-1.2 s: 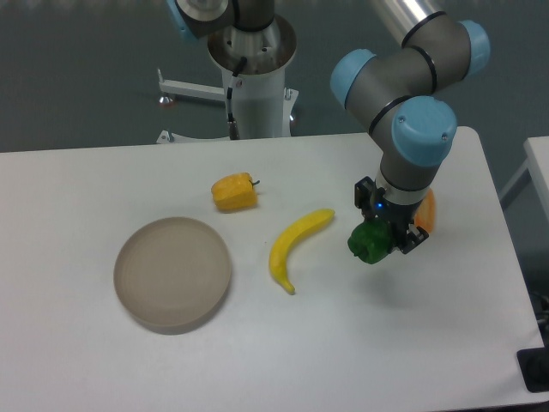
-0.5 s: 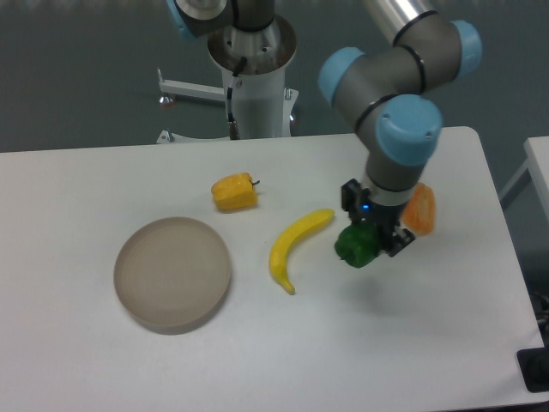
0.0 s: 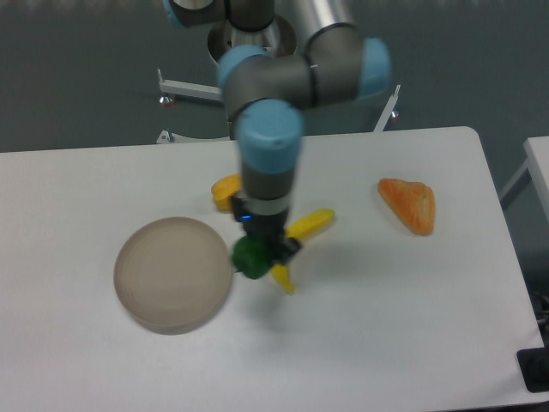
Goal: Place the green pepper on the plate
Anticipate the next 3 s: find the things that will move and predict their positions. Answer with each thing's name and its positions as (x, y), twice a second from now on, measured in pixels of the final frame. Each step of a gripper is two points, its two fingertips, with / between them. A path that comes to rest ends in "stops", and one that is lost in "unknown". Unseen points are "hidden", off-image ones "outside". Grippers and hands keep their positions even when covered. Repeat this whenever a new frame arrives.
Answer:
green bell pepper: (256, 255) (191, 255) (186, 268) (184, 274) stops
gripper: (265, 254)/(259, 249) (199, 252)/(193, 246) (195, 277)/(176, 257) (200, 276)/(169, 243) (327, 255)/(289, 224) (389, 249)/(353, 217) (399, 250)/(367, 215)

